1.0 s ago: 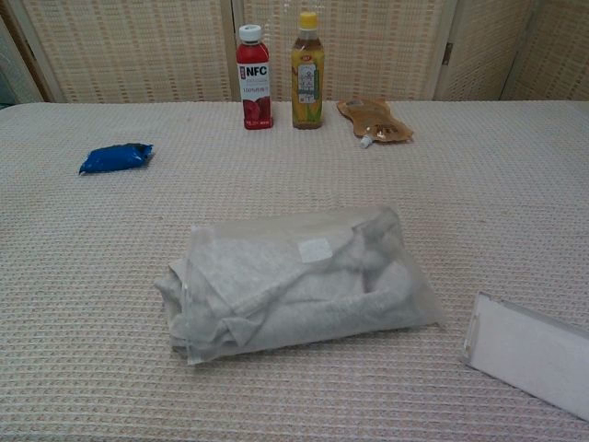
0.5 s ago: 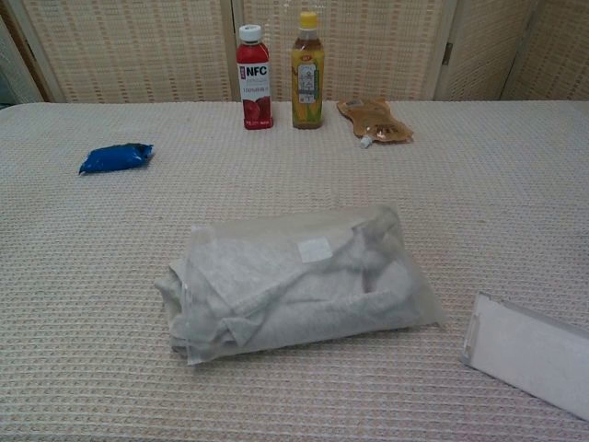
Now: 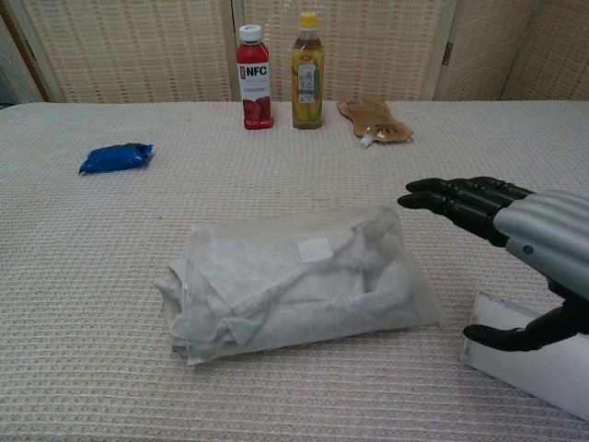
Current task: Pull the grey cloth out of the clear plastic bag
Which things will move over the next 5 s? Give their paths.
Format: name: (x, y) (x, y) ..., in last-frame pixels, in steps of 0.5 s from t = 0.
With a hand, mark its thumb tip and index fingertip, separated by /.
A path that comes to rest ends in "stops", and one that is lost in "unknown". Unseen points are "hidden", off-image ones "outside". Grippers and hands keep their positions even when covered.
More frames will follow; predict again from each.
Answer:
grey cloth: (285, 285) (285, 285) (270, 276) (242, 257) (233, 249) stops
clear plastic bag: (305, 281) (305, 281) (289, 269) (258, 246) (246, 238) stops
left robot hand: outside outside outside outside outside (62, 411)/(75, 360) (121, 378)/(137, 337) (164, 368)/(180, 319) (179, 337)/(187, 300) (187, 336)/(194, 299) (188, 325)/(192, 309)
right robot hand: (465, 331)/(399, 201) (367, 333)/(310, 224) (329, 300)/(281, 205) (313, 256)/(277, 167) (304, 238)/(275, 150) outside outside outside outside outside outside

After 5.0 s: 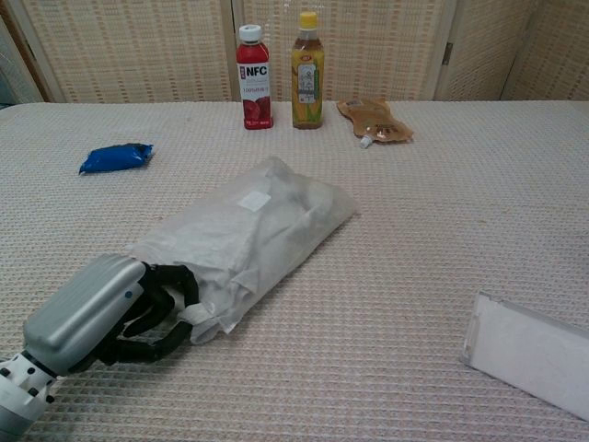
grey cloth: (234, 249) (231, 249) (220, 245) (215, 244) (214, 242) (214, 240) (213, 240) (213, 239) (213, 231) (211, 201) (166, 241)
clear plastic bag: (246, 238) (245, 238) (234, 237) (230, 237) (230, 236) (229, 235) (229, 235) (229, 233) (245, 225) (308, 197) (427, 192)
left robot hand: (188, 325)/(192, 309) (169, 318)/(175, 301) (133, 296)/(138, 281) (121, 284)/(126, 268) (120, 274)/(124, 259) (119, 267)/(124, 252) (119, 265)/(123, 250) (118, 261)/(122, 247) (106, 250)/(110, 236) (63, 217)/(64, 203) (0, 205)/(4, 190)
right robot hand: outside outside (500, 244)/(471, 168) (426, 240)/(426, 212) (374, 218)/(376, 204) (358, 227)/(357, 210) (343, 233)/(344, 217) (335, 227)/(339, 216) (352, 216)/(355, 207) (411, 188)/(414, 180) (540, 158)/(544, 147)

